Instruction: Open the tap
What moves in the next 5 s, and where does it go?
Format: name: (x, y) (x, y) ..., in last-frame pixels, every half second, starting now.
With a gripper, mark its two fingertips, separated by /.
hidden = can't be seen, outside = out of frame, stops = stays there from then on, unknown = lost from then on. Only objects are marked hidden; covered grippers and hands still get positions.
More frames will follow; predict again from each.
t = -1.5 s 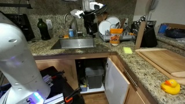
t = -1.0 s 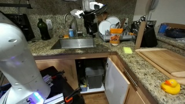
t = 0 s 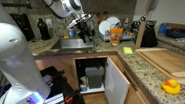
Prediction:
gripper: (91, 41)/(86, 43) (91, 40)/(85, 43) (88, 37)/(83, 43) (87, 33)/(82, 39) (86, 24)/(82, 32) (87, 25)/(82, 32) (90, 27)/(85, 33) (86, 28)/(81, 34) (81, 36)/(77, 40) (77, 37)/(74, 41) (70, 32)/(69, 36)

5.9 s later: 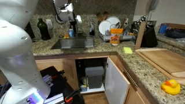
gripper: (75, 29)/(76, 33) (75, 29)/(76, 33) (81, 31)/(83, 34) (82, 33)/(84, 36) (81, 35)/(83, 37) (81, 33)/(83, 36) (81, 33)/(83, 36) (81, 33)/(83, 36) (81, 33)/(82, 37) (81, 33)/(82, 37) (86, 33)/(88, 36)

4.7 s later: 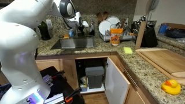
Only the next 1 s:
gripper: (82, 34)/(84, 37) (88, 33)/(90, 36) (87, 33)/(89, 36)

